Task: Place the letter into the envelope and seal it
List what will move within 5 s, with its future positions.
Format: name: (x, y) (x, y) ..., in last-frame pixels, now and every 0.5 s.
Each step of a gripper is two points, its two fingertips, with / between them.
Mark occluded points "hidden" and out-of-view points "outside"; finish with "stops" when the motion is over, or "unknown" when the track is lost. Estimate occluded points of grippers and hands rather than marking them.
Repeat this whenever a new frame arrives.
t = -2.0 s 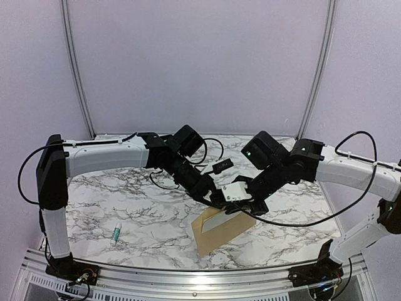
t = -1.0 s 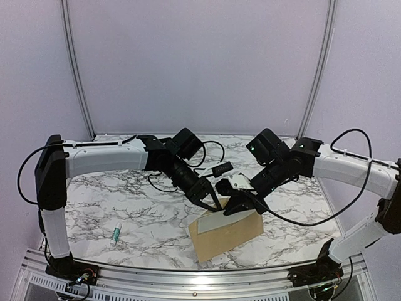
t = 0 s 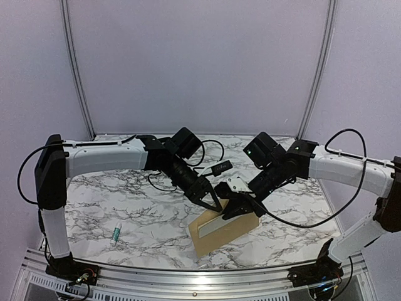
folded white letter: (222, 225) (218, 218) (220, 217) (222, 216) (224, 218) (226, 225) (225, 224) (226, 224) stops
robot's left gripper: (220, 210)/(220, 210) (217, 210)/(217, 210) (216, 209)/(216, 209) (216, 207)/(216, 207) (218, 211)/(218, 211) (220, 221)/(220, 221) (219, 219)/(219, 219) (221, 220)/(221, 220) (222, 220)/(222, 220) stops
robot's right gripper: (224, 217)/(224, 217) (225, 211)/(224, 211) (220, 212)/(219, 211) (239, 199)/(235, 186) (247, 188)/(245, 176) (246, 203)/(242, 193) (248, 209)/(242, 200) (249, 201)/(244, 193) (240, 213)/(235, 205) (241, 215)/(236, 207) (239, 214)/(236, 209)

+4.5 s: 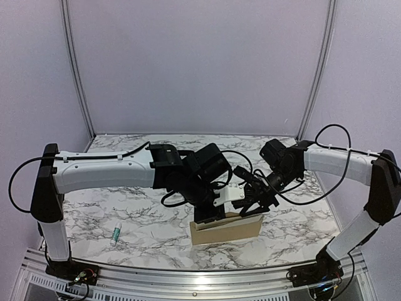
brown paper envelope: (226, 228) (228, 230) (229, 233) (232, 223) (236, 208) (237, 204) (239, 210) (239, 215) (239, 215) (240, 211) (241, 208)
folded white letter: (227, 224) (229, 225) (230, 226) (234, 215) (238, 199) (240, 196) (242, 202) (243, 207) (243, 208) (244, 204) (244, 200)
robot's left gripper: (223, 219)/(223, 219) (225, 218)/(225, 218) (224, 209)/(225, 215) (183, 185)/(200, 211) (181, 198)/(196, 212) (214, 205)/(217, 212) (210, 218)/(210, 218) (212, 223)/(212, 223) (214, 225)/(214, 225) (214, 220)/(214, 223) (206, 204)/(209, 212)
robot's right gripper: (241, 215)/(236, 208) (239, 214)/(236, 209) (237, 212)/(237, 212) (242, 210)/(242, 210) (248, 190)/(248, 190) (251, 184)/(251, 184) (255, 194)/(253, 191) (254, 194)/(251, 187) (254, 198)/(252, 194) (252, 199)/(251, 199) (250, 195)/(250, 195)

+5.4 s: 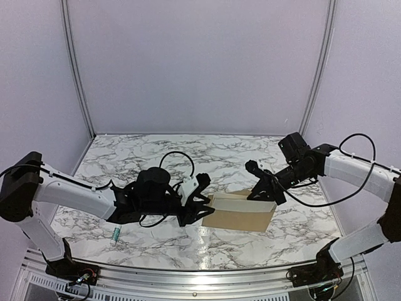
brown paper envelope: (239, 211) (241, 216) (242, 216) (242, 217) (242, 218) (242, 220) (233, 240) (230, 245) (229, 244) (229, 243) (224, 241)
folded white letter: (242, 204) (244, 209) (244, 209) (244, 210) (244, 211) (244, 212) (239, 224) (234, 230) (232, 229) (231, 232) (226, 231)
robot's left gripper: (209, 202)/(214, 211) (218, 206)/(219, 211) (218, 208)/(219, 213) (218, 209)/(219, 213) (226, 210)/(226, 213) (225, 211)/(225, 211) (220, 217)/(220, 217) (216, 224)/(216, 224) (214, 223)/(214, 223) (213, 227)/(213, 227) (208, 230)/(208, 230)
robot's right gripper: (248, 199)/(248, 199) (249, 204)/(249, 204) (249, 204)/(249, 204) (249, 204)/(249, 204) (249, 205)/(249, 205) (249, 206)/(249, 206) (245, 206)/(245, 204) (257, 197)/(257, 193) (264, 239)/(260, 229) (259, 266)/(255, 261) (255, 259)/(253, 255)

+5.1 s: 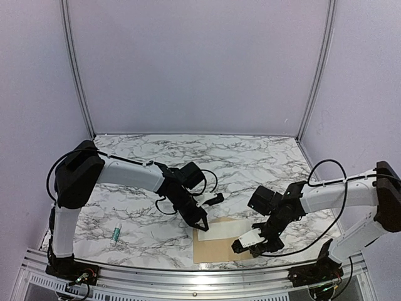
brown paper envelope: (223, 241) (222, 228) (228, 219) (231, 218) (231, 218) (231, 218) (230, 217) (229, 214) (232, 210) (230, 208) (228, 211)
folded white letter: (226, 230) (216, 217) (221, 210) (222, 209) (222, 209) (222, 209) (222, 209) (216, 215) (219, 213) stops
robot's left gripper: (207, 230)/(207, 230) (204, 225)/(205, 225) (199, 203)/(205, 204) (211, 189)/(216, 189) (212, 201)/(216, 202) (214, 206)/(217, 206) (219, 207)/(219, 207) (212, 215)/(212, 215) (215, 212)/(215, 212) (220, 204)/(220, 204) (219, 209)/(219, 209)
robot's right gripper: (255, 255)/(253, 251) (253, 221)/(252, 217) (260, 201)/(260, 196) (261, 214)/(262, 209) (260, 221)/(260, 216) (257, 224)/(257, 219) (254, 221)/(254, 216) (249, 205)/(250, 199) (251, 212)/(251, 206) (249, 219)/(249, 213) (249, 221)/(249, 214)

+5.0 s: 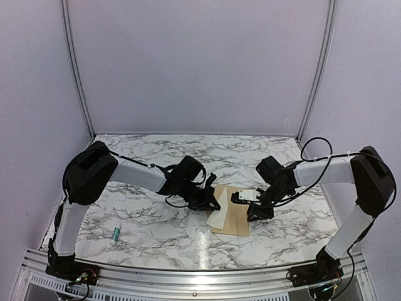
robot's left gripper: (219, 209)/(219, 209) (218, 211)/(219, 210) (212, 217)/(215, 216) (213, 217)/(216, 217) (213, 213)/(217, 212) (214, 211)/(219, 210) (216, 213)/(218, 212) (217, 213)/(217, 213) (217, 208)/(217, 208) (217, 207)/(217, 207) (215, 209)/(215, 209)
robot's right gripper: (249, 221)/(249, 214) (249, 222)/(249, 214) (253, 226)/(253, 218) (250, 230)/(250, 221) (249, 231)/(249, 222) (249, 231)/(249, 222) (249, 231)/(249, 222) (249, 232)/(248, 223) (254, 236)/(254, 226) (250, 237)/(249, 228) (250, 235)/(249, 227)

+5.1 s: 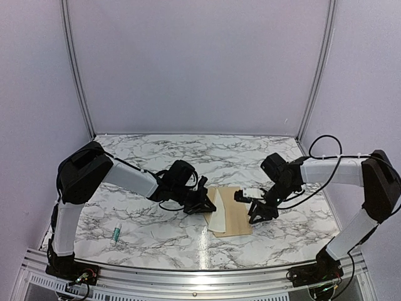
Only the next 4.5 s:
brown paper envelope: (227, 212) (226, 215) (225, 215) (223, 215) (223, 215) (224, 215) (225, 215) (223, 214) (218, 211) (217, 206)
folded white letter: (217, 213) (216, 215) (215, 215) (213, 214) (212, 213) (214, 213) (216, 214) (218, 212) (214, 210) (214, 204)
robot's left gripper: (215, 210)/(215, 210) (213, 213)/(213, 213) (212, 213)/(212, 213) (206, 211)/(206, 211) (210, 209)/(210, 209) (211, 209)/(211, 209) (211, 213)/(211, 213) (217, 213)/(217, 213) (212, 210)/(221, 206) (210, 200)/(221, 198)
robot's right gripper: (250, 222)/(250, 215) (240, 202)/(240, 198) (239, 204)/(240, 202) (238, 204)/(239, 202) (238, 204)/(239, 202) (241, 207)/(242, 203) (247, 215)/(248, 210) stops

